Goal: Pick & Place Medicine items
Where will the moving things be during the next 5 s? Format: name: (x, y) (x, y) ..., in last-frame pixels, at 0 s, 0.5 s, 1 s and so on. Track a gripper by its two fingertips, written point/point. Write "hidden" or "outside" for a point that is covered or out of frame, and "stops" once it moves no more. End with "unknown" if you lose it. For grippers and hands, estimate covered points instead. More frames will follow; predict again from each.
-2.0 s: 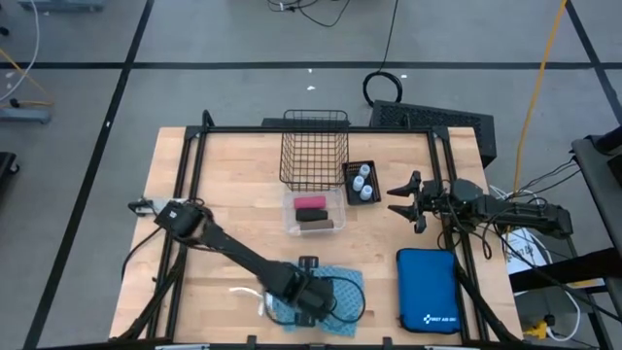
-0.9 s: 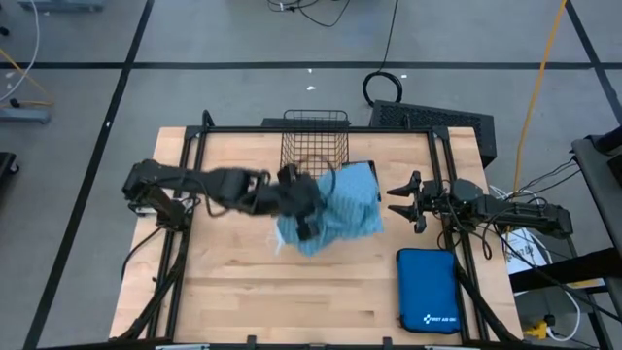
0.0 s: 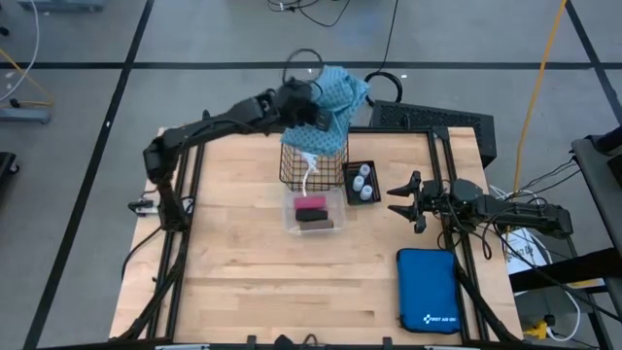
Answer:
blue patterned drawstring pouch: (324, 113) (326, 126) (321, 141) (319, 144) (318, 144) (318, 146) stops
robot's left gripper: (317, 108)/(317, 108) (320, 122)/(321, 122) (314, 135)/(314, 135) (311, 138)/(314, 138) (306, 134)/(315, 135) (312, 124)/(320, 126) (315, 143)/(320, 144) (318, 135)/(323, 137) (307, 122)/(312, 123) (302, 135)/(307, 136) (318, 124)/(323, 126)

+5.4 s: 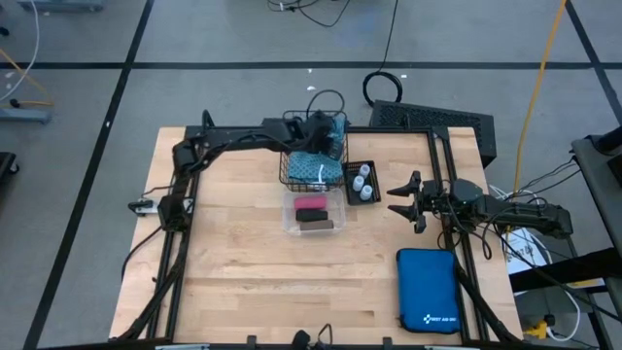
robot's left gripper: (326, 142)/(331, 144) (324, 148)/(329, 150) (293, 126)/(297, 130) (200, 132)/(204, 137) (246, 187)/(245, 194) (249, 204)/(248, 211) (241, 199)/(240, 205) (247, 199)/(247, 205) stops

